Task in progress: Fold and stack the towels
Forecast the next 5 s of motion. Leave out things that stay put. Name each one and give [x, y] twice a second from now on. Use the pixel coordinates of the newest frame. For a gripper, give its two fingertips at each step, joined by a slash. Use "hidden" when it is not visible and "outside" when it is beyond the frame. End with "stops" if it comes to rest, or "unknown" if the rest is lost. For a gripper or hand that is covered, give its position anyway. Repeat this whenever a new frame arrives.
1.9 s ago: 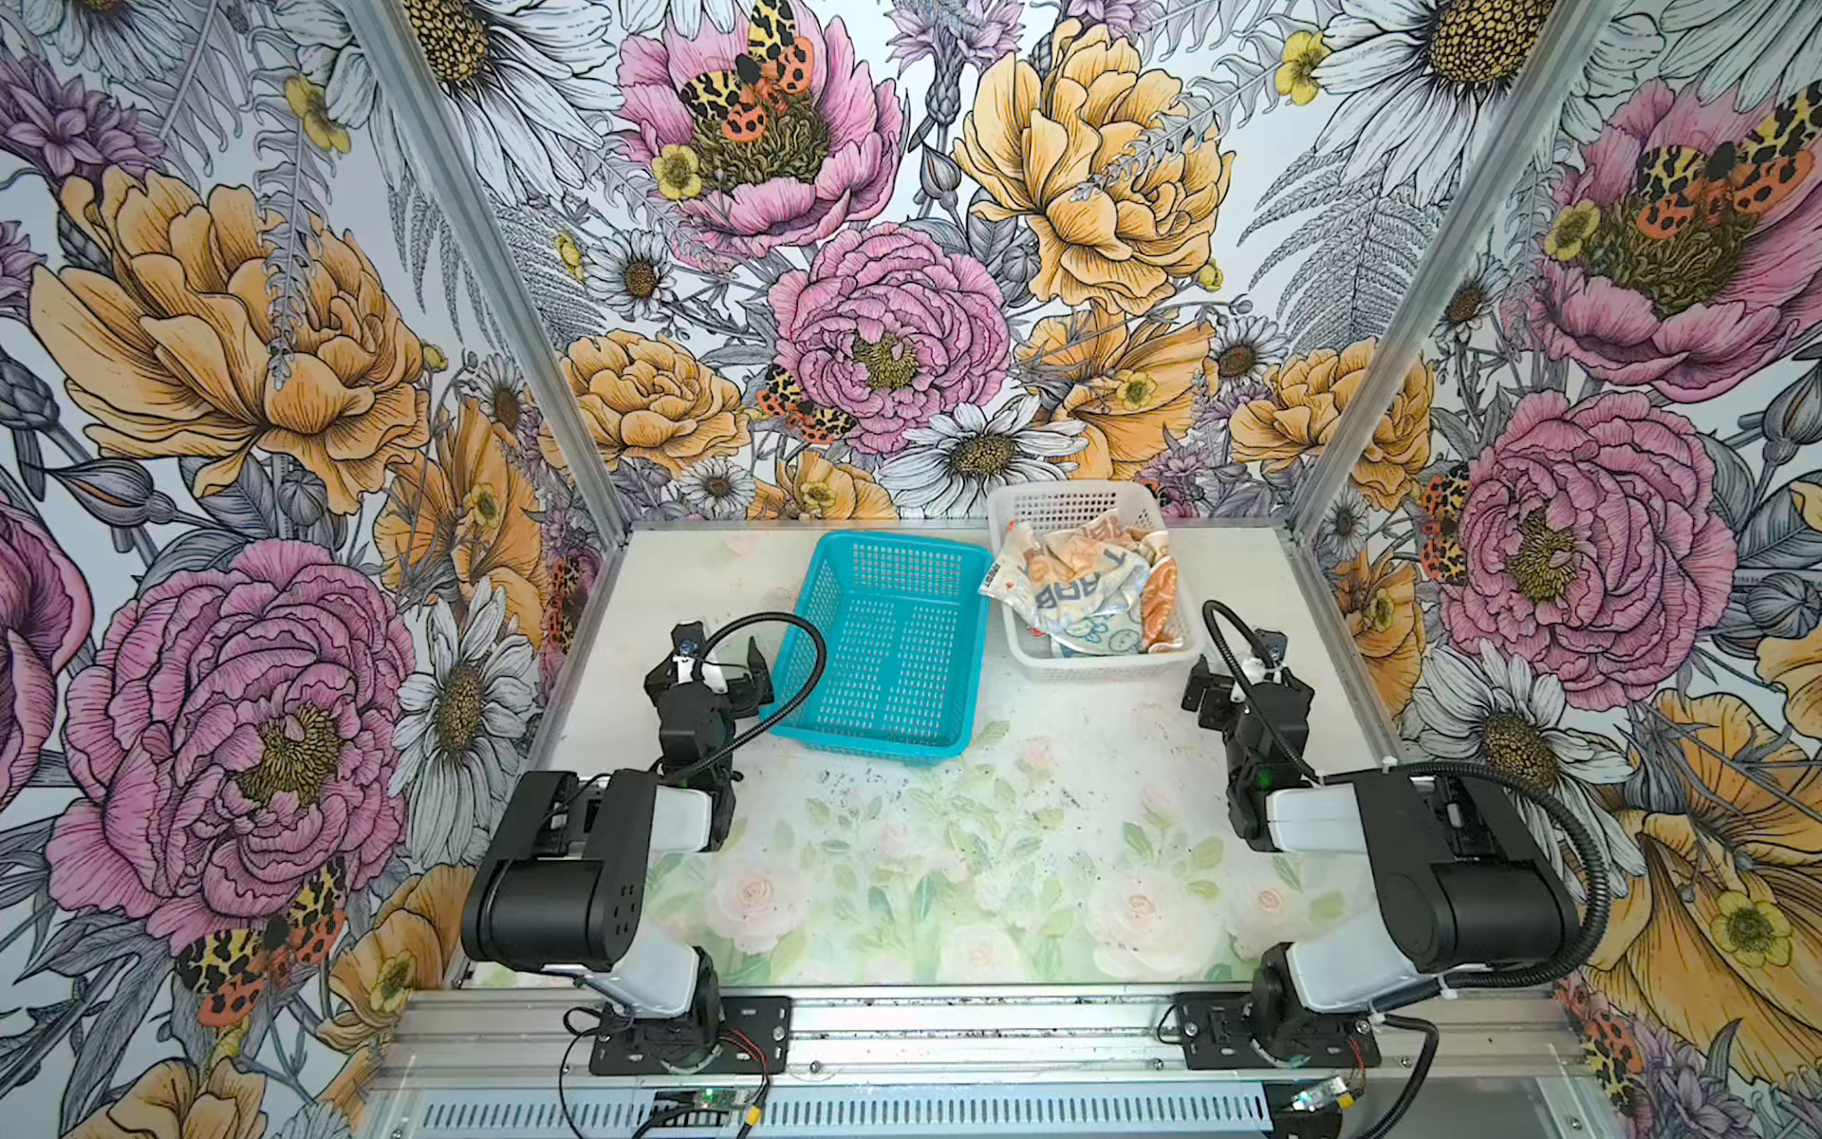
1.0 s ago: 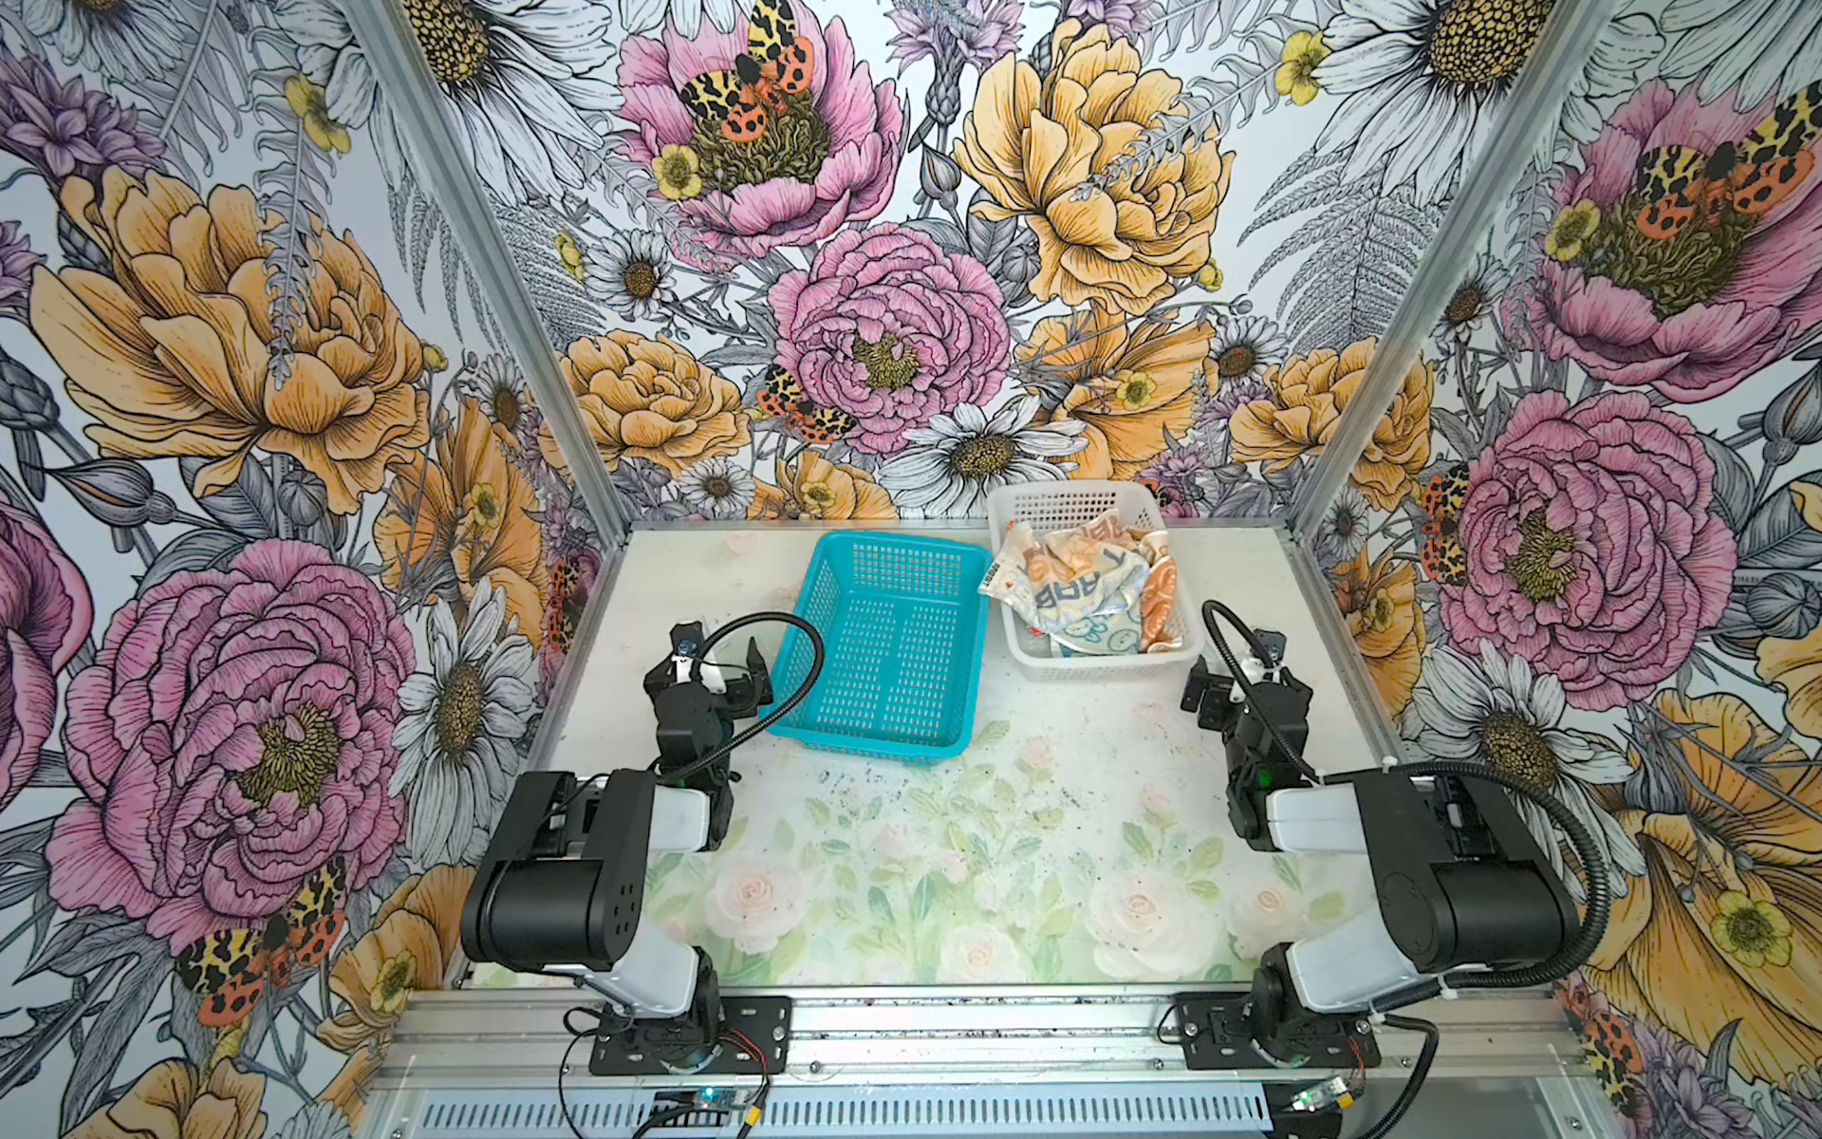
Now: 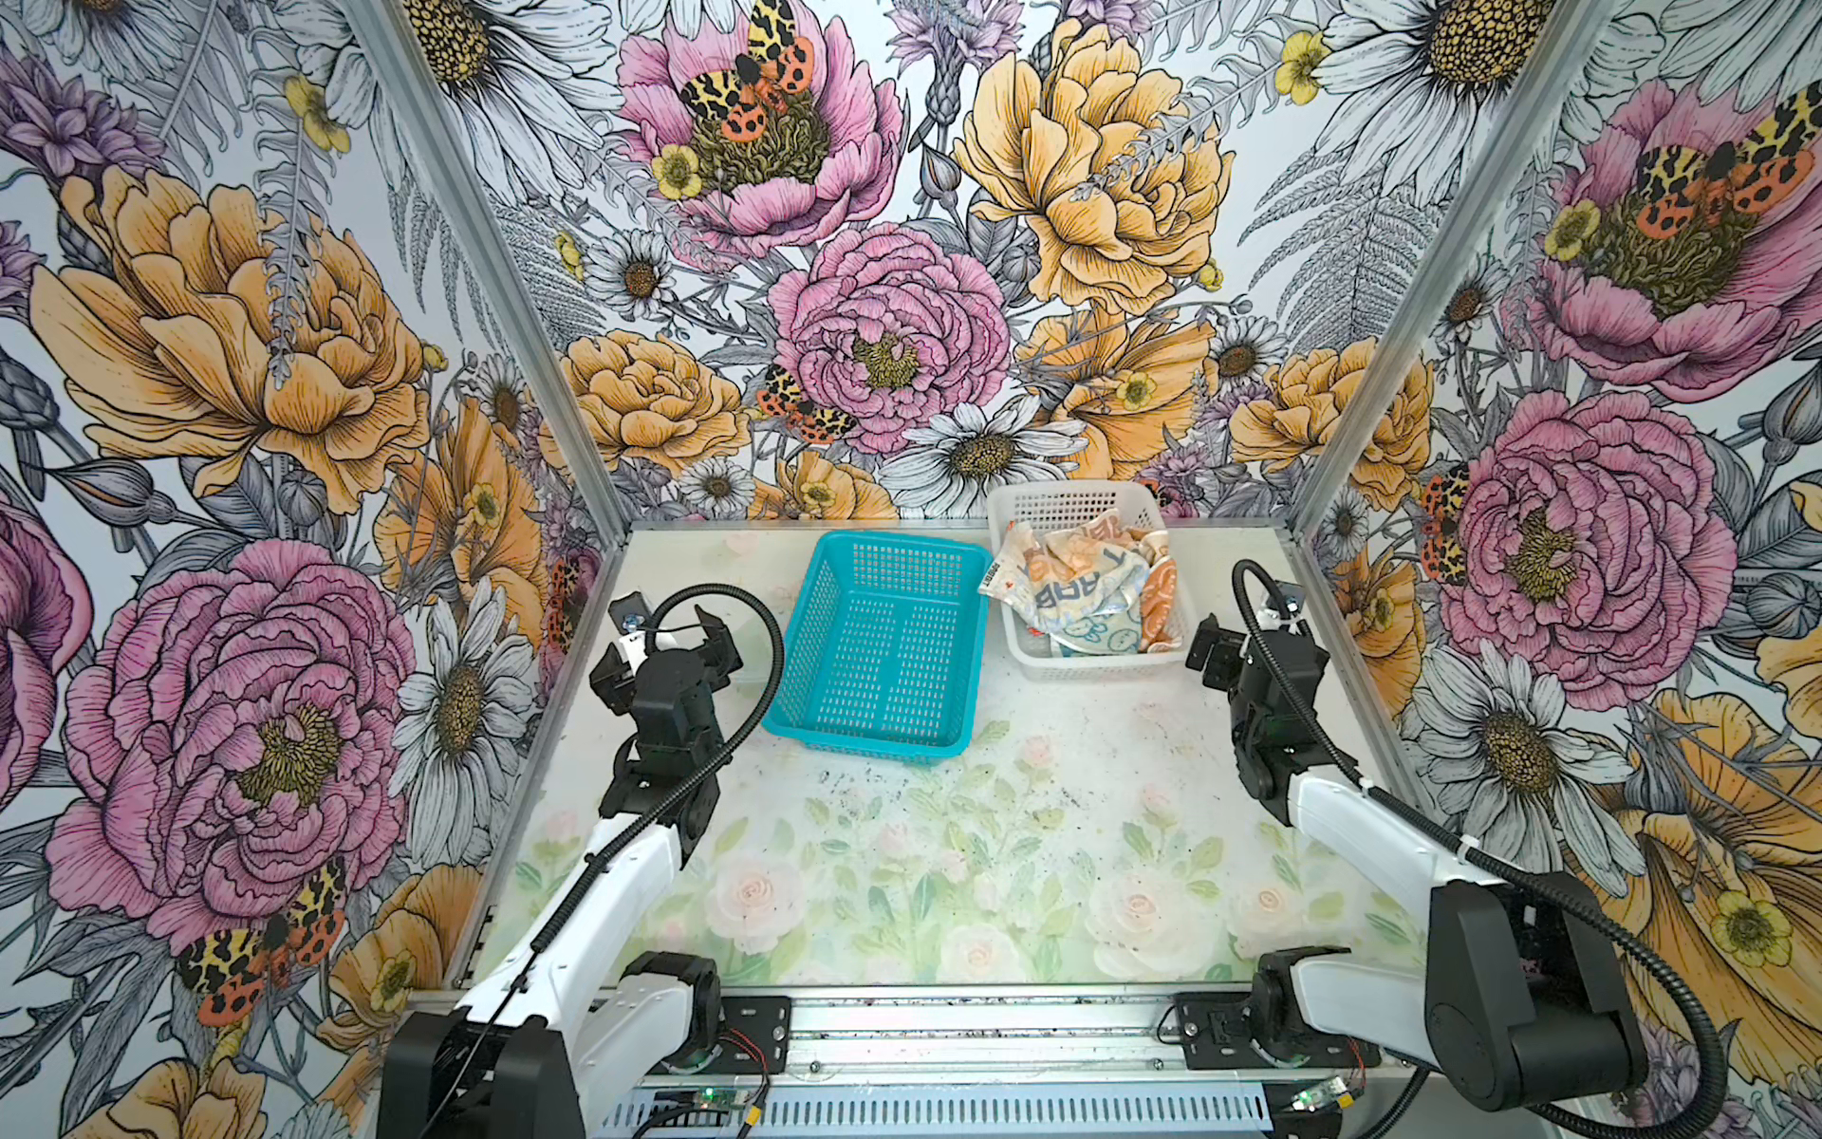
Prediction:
teal plastic basket: [883, 644] [883, 644] [883, 644] [865, 649] [848, 650] [843, 649] [843, 649] [778, 642] [705, 619] [692, 600] [700, 595]
left gripper: [615, 629]/[700, 607] [784, 625]/[855, 623] [821, 631]/[884, 641] [789, 669]/[838, 677] [769, 693]/[804, 699] [762, 699]/[788, 703] [761, 703]/[777, 703] [723, 709]/[736, 711] [691, 693]/[703, 696] [697, 672]/[708, 675] [707, 666]/[719, 669]
right gripper: [1207, 618]/[1293, 615] [1120, 612]/[1146, 641] [996, 623]/[997, 666] [945, 625]/[947, 667] [910, 605]/[920, 648] [923, 599]/[937, 642] [968, 609]/[979, 655] [981, 612]/[993, 660] [989, 616]/[1000, 664] [1007, 613]/[1017, 661] [1006, 607]/[1013, 654]

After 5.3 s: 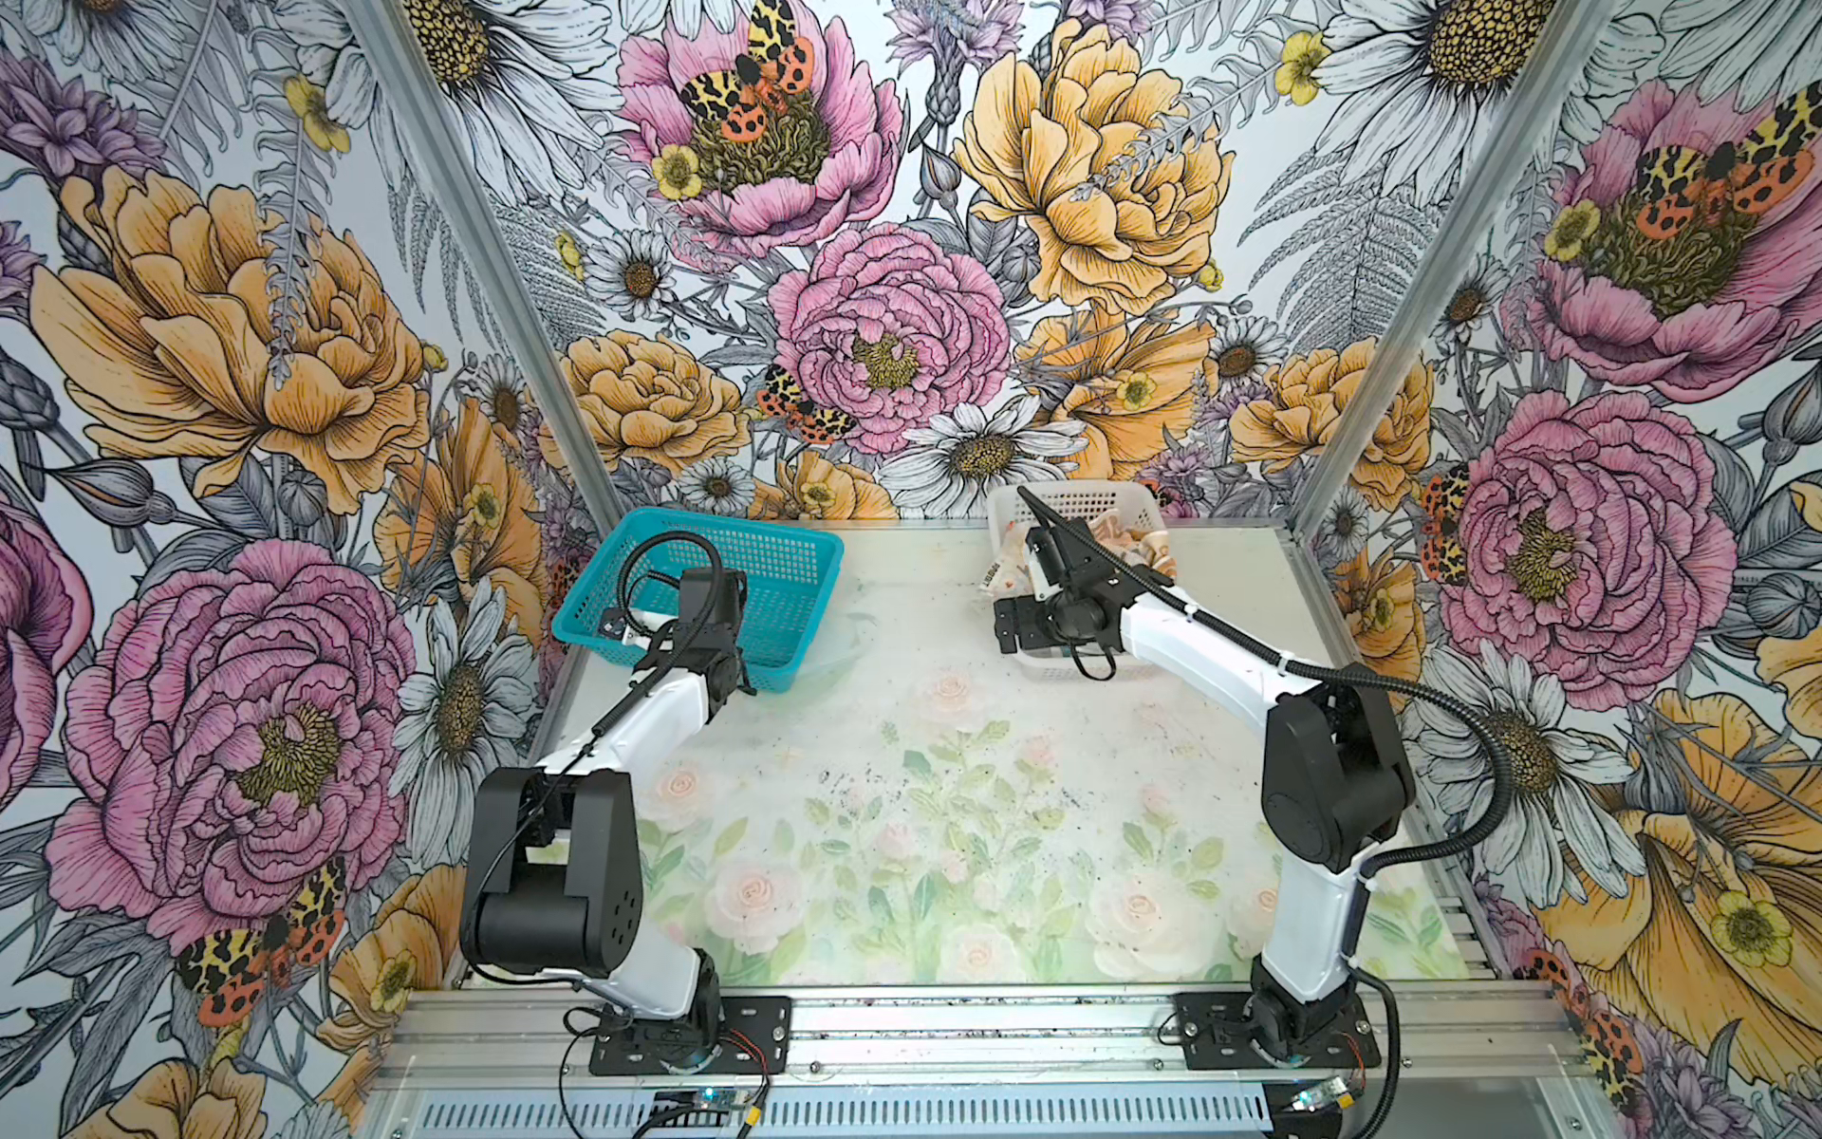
white plastic basket: [1090, 578] [1090, 578] [1090, 578] [1096, 575] [1146, 583] [1200, 598] [1223, 605] [1236, 610] [1250, 615] stops
striped towel with RABBIT lettering: [1073, 581] [1073, 581] [1073, 581] [1082, 578] [1136, 587] [1192, 604] [1214, 609] [1225, 614] [1235, 621] stops
orange and white towel: [1147, 598] [1147, 598] [1147, 598] [1153, 592] [1206, 597] [1263, 615] [1284, 622] [1294, 628] stops
left gripper: [709, 666]/[720, 669] [720, 661]/[737, 663] [737, 644]/[754, 646] [717, 621]/[774, 629] [782, 590]/[848, 607] [873, 595]/[935, 613] [912, 601]/[974, 616] [930, 598]/[992, 613] [951, 601]/[1011, 618] [981, 611]/[1040, 630] [1007, 620]/[1064, 644]
right gripper: [996, 604]/[1002, 649] [993, 607]/[1001, 652] [999, 607]/[1005, 652] [1005, 612]/[1011, 655] [1047, 626]/[1053, 669] [1096, 638]/[1101, 683] [1112, 645]/[1117, 689] [1122, 653]/[1129, 696] [1161, 634]/[1164, 678] [1192, 599]/[1184, 640] [1185, 603]/[1174, 639]

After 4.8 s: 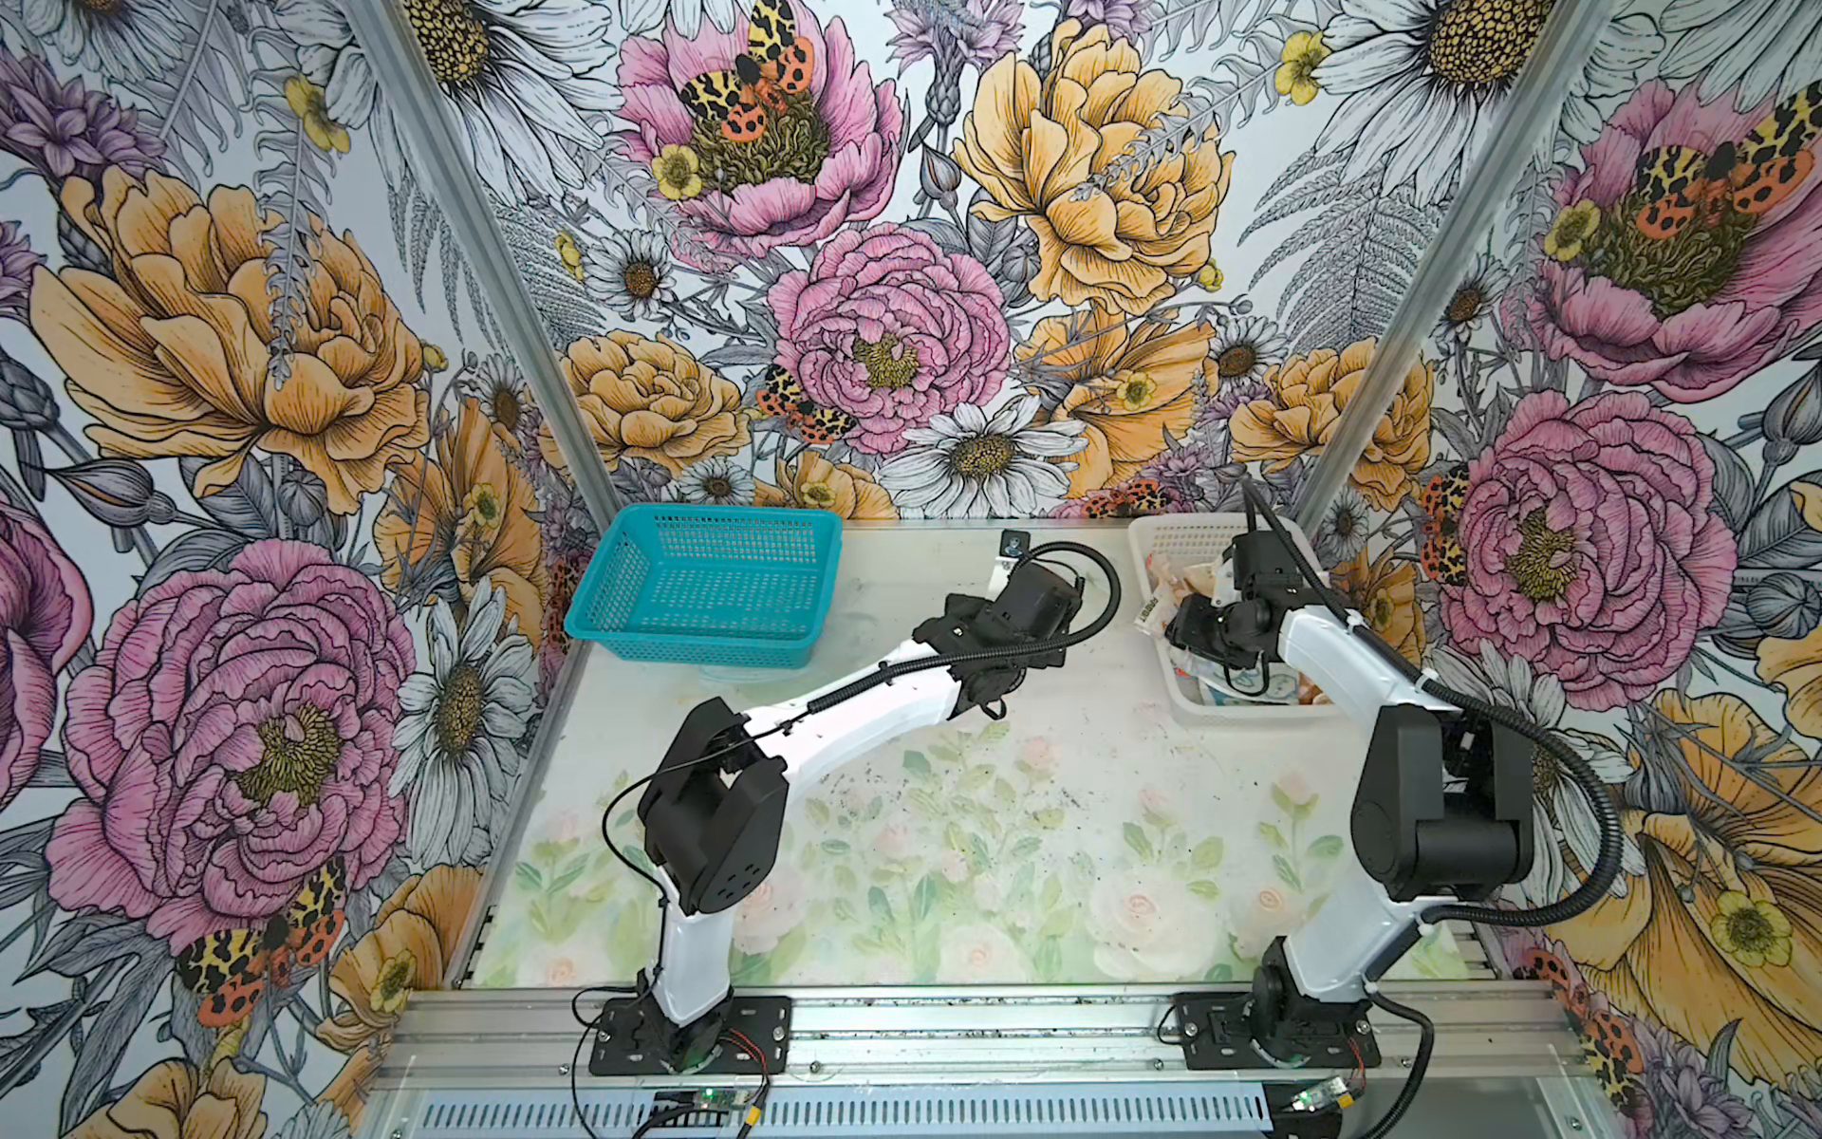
striped towel with RABBIT lettering: [1235, 621] [1238, 626] [1238, 626] [1238, 626] [1238, 626] [1238, 626] [1238, 626] [1241, 626] [1082, 541] [957, 624] [988, 649]
left gripper: [1005, 618]/[1062, 641] [1011, 624]/[1068, 649] [1011, 624]/[1068, 649] [1011, 624]/[1068, 649] [1011, 624]/[1068, 649] [1011, 624]/[1068, 649] [1011, 624]/[1068, 649] [988, 621]/[1048, 646] [857, 572]/[908, 604] [840, 581]/[885, 609] [846, 587]/[891, 621]
right gripper: [1181, 601]/[1170, 638] [1190, 607]/[1179, 641] [1188, 609]/[1174, 638] [1185, 607]/[1173, 636] [1190, 607]/[1178, 635] [1204, 555]/[1190, 574] [1184, 592]/[1179, 601] [1181, 578]/[1176, 587] [1002, 401]/[1002, 413] [1036, 478]/[1036, 490] [1045, 544]/[1036, 581]

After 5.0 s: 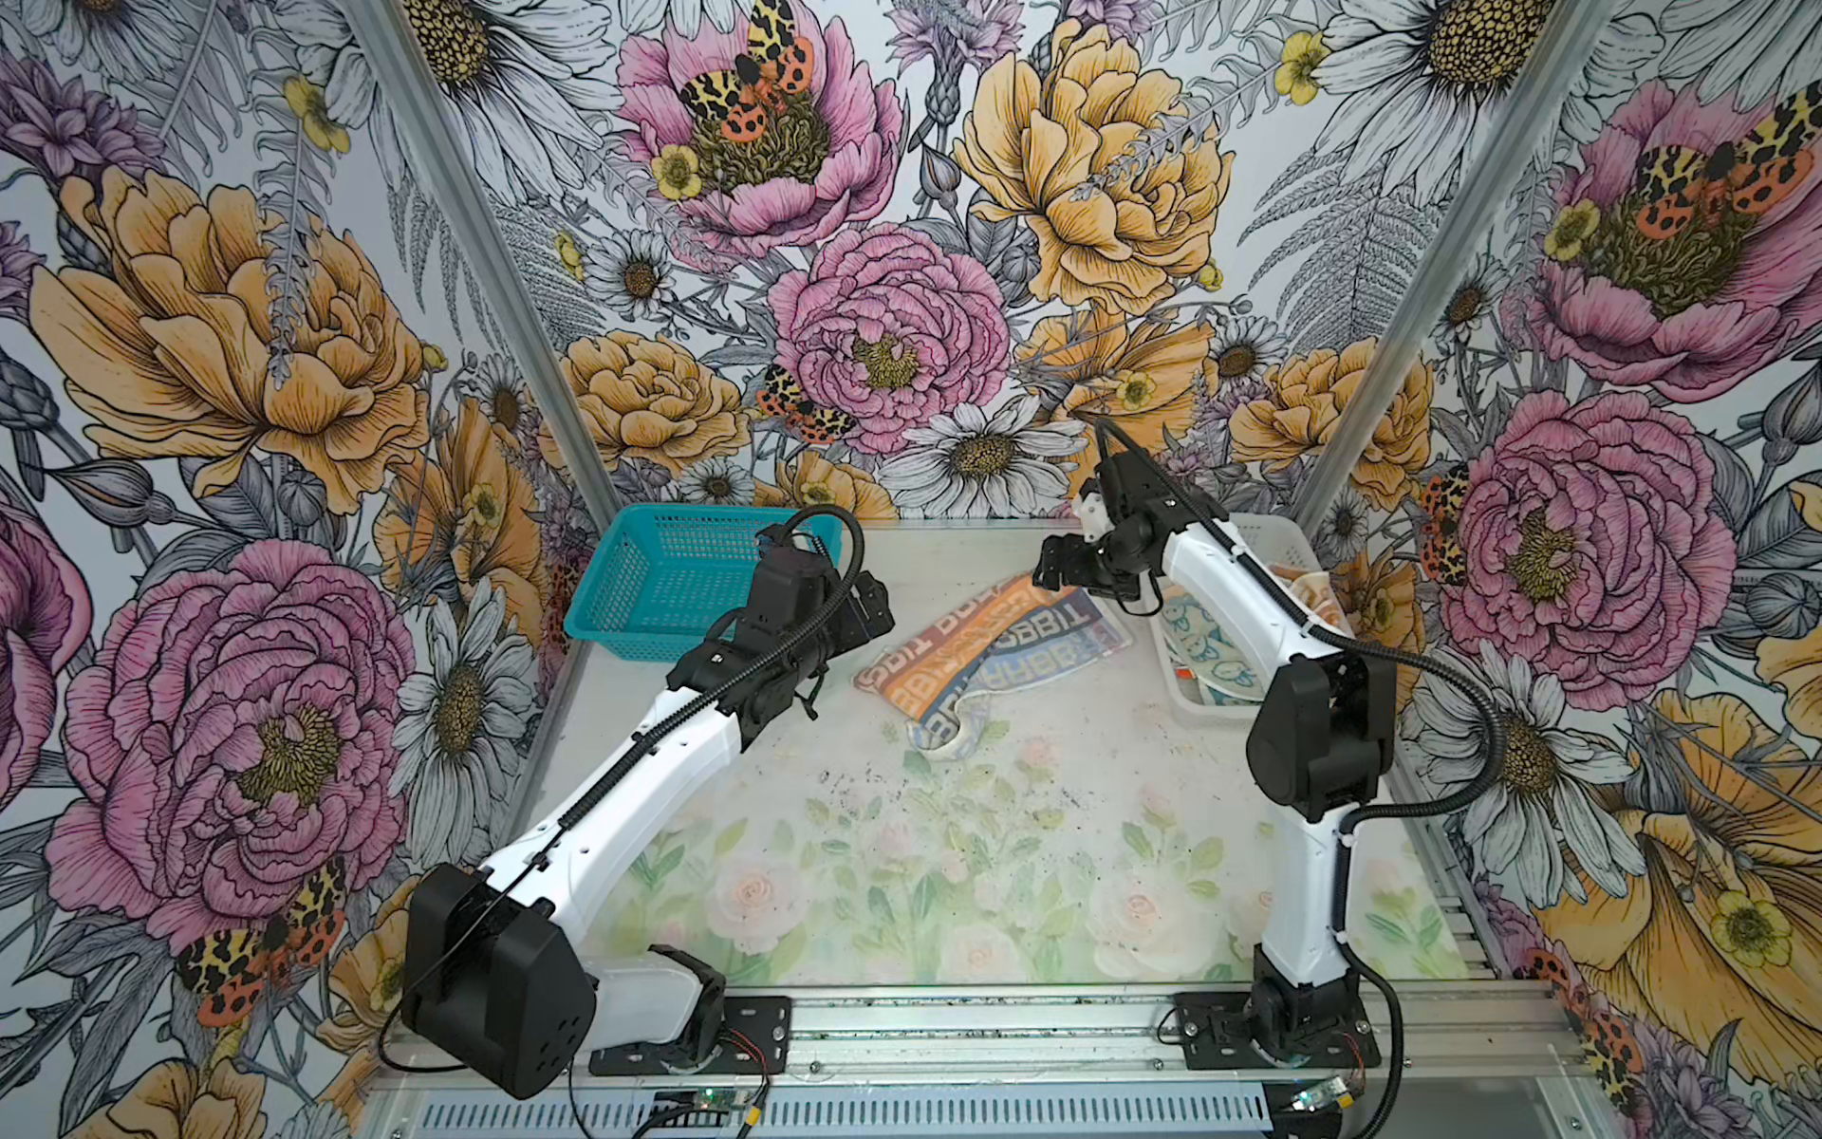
left gripper: [846, 587]/[891, 621] [851, 607]/[880, 644] [851, 621]/[878, 662] [892, 634]/[915, 678] [933, 646]/[946, 691] [950, 655]/[961, 700] [946, 655]/[955, 700] [955, 659]/[965, 706] [970, 661]/[982, 704] [988, 661]/[1002, 695] [994, 657]/[1007, 687]
right gripper: [1045, 544]/[1036, 581] [951, 706]/[945, 738] [983, 692]/[982, 713] [1041, 635]/[1040, 651] [1055, 625]/[1049, 650] [1036, 676]/[1031, 705] [1020, 666]/[1019, 687] [1033, 627]/[1031, 642] [1052, 626]/[1048, 637] [1069, 653]/[1064, 664] [1073, 668]/[1067, 680]

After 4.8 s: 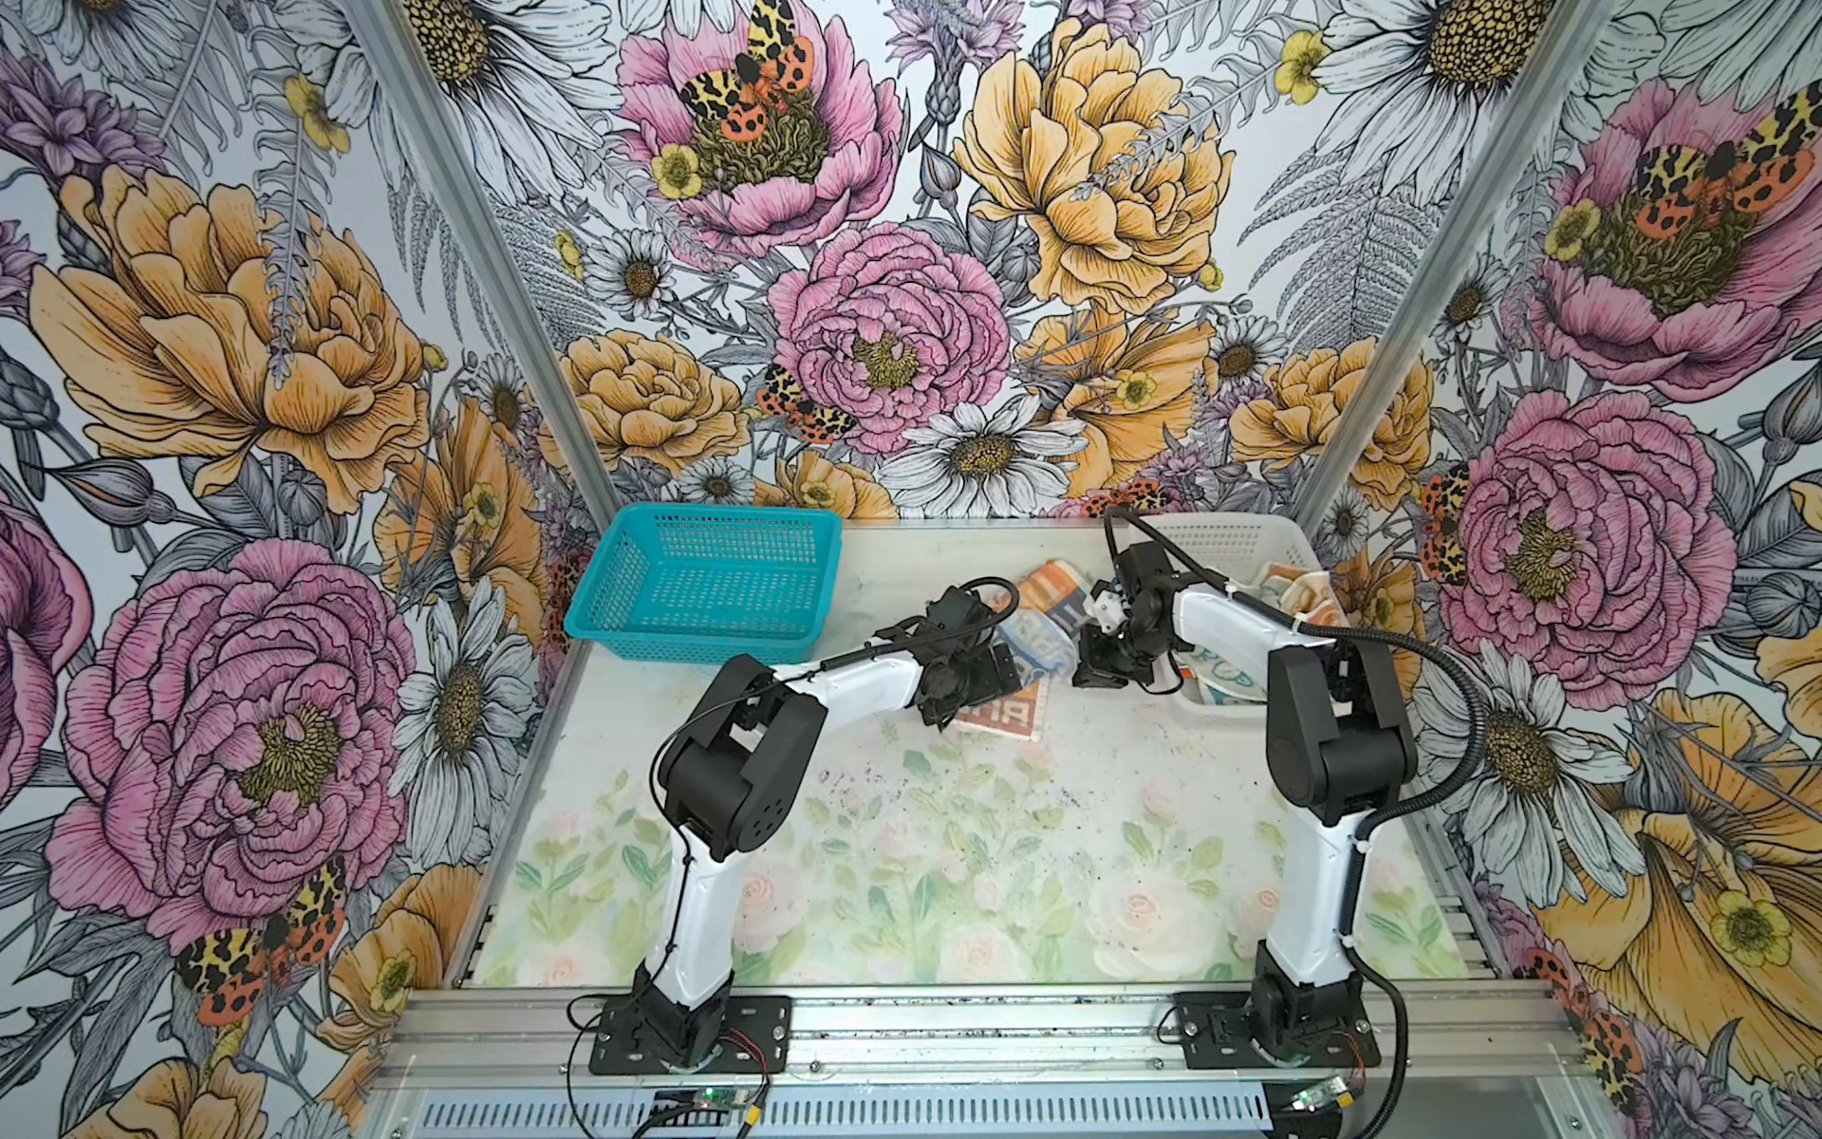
striped towel with RABBIT lettering: [1025, 652] [1011, 652] [996, 652] [991, 651] [992, 649] [994, 646] [992, 646] [991, 646] [988, 621] [983, 578] [1000, 560]
left gripper: [999, 661]/[1014, 689] [985, 652]/[997, 683] [971, 644]/[980, 677] [964, 656]/[972, 691] [963, 683]/[968, 719] [962, 709]/[965, 746] [947, 729]/[949, 761] [938, 738]/[944, 753] [918, 656]/[925, 663] [886, 515]/[892, 523] [891, 462]/[897, 473]
right gripper: [1079, 669]/[1073, 681] [1064, 667]/[1058, 678] [1048, 664]/[1042, 676] [1045, 665]/[1039, 676] [1049, 667]/[1045, 678] [1053, 669]/[1051, 681] [1053, 671]/[1050, 682] [1049, 672]/[1046, 683] [1046, 622]/[1044, 632] [1043, 538]/[1042, 547] [1092, 480]/[1092, 489]

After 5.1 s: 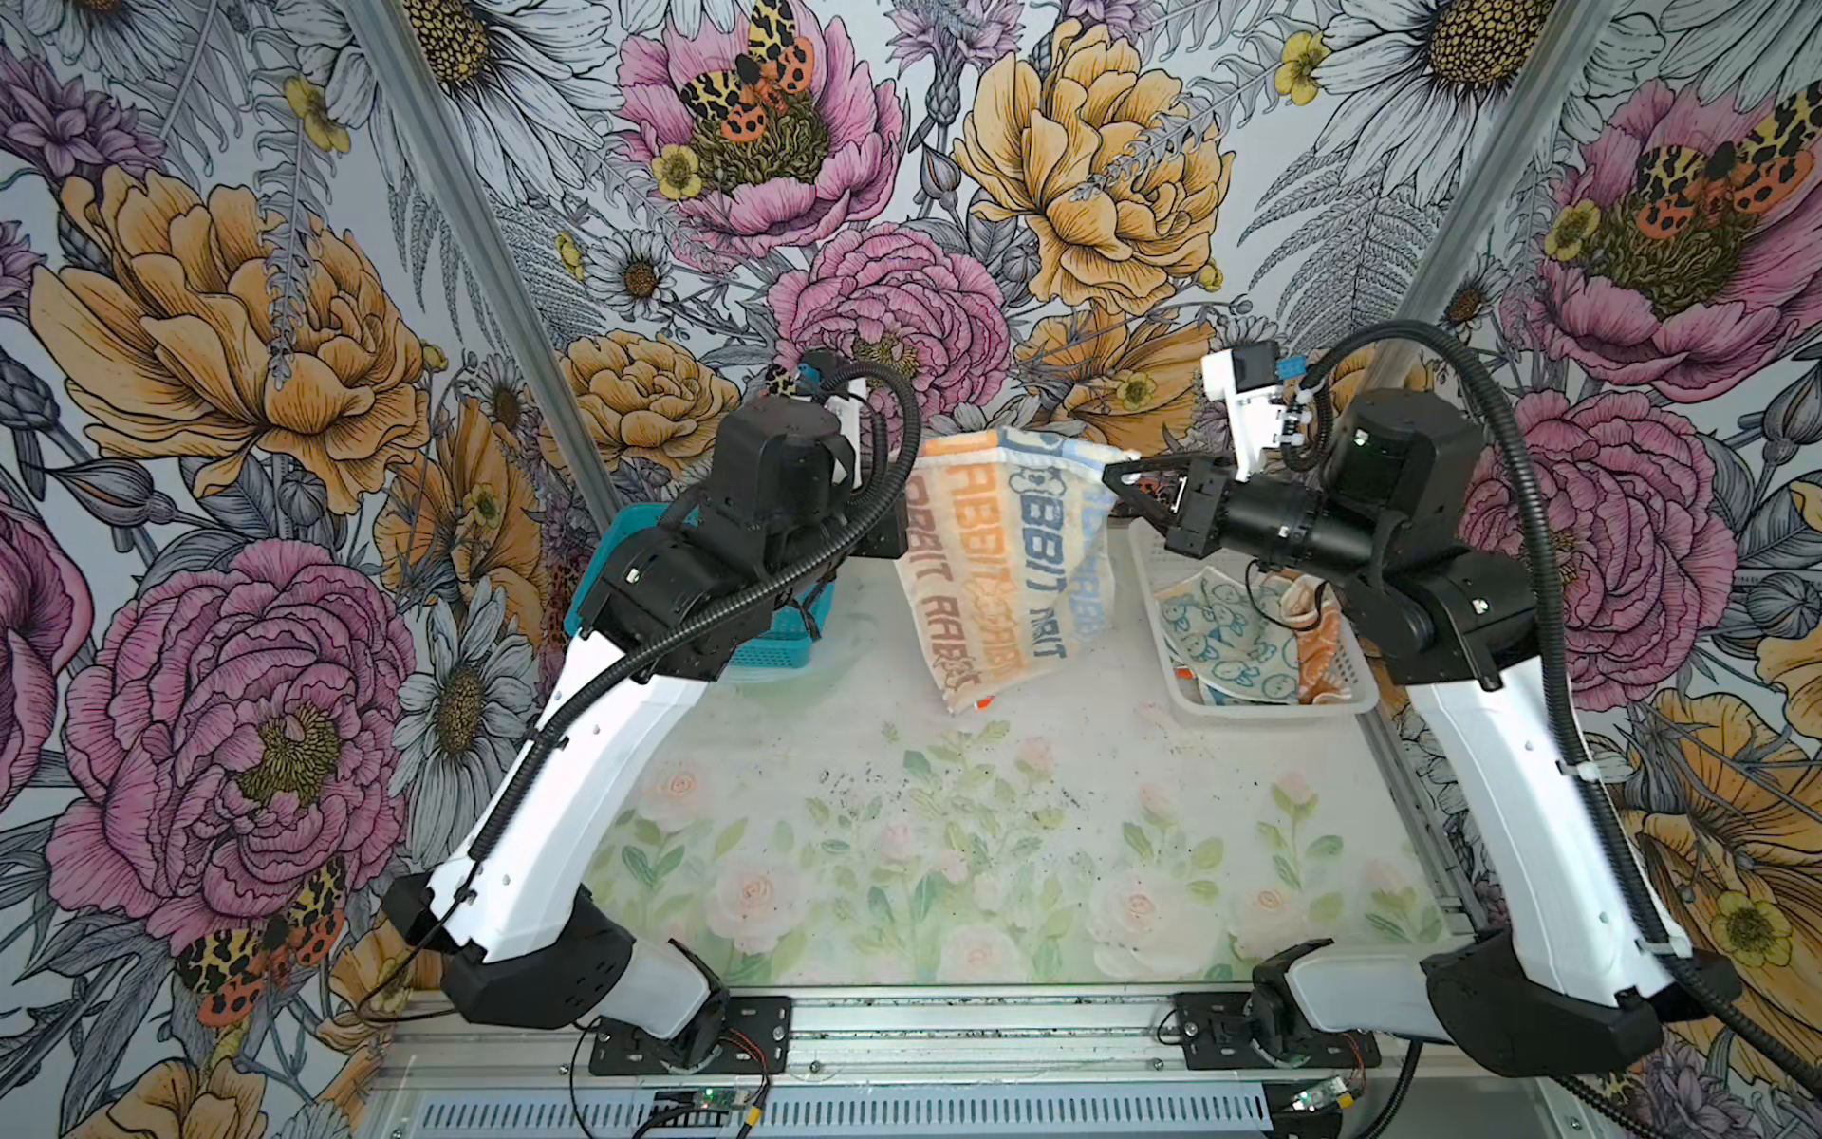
striped towel with RABBIT lettering: [1005, 558] [945, 669] [954, 705] [955, 737] [954, 752] [954, 757] [954, 757] [954, 757] [957, 752] [961, 745] [965, 738]
left gripper: [894, 456]/[900, 467] [848, 458]/[854, 470] [887, 557]/[895, 564] [878, 663]/[887, 669] [863, 744]/[872, 749] [860, 773]/[870, 779] [892, 711]/[894, 751] [925, 679]/[929, 723] [930, 668]/[936, 712] [929, 660]/[935, 705] [928, 652]/[934, 698]
right gripper: [1104, 470]/[1104, 478] [1076, 510]/[1076, 518] [1054, 575]/[1054, 583] [1037, 679]/[1037, 687] [1032, 755]/[1032, 764] [1040, 775]/[1033, 789] [1037, 734]/[1024, 764] [1007, 657]/[988, 689] [1011, 648]/[992, 679] [1027, 657]/[1007, 688] [1042, 666]/[1022, 698]

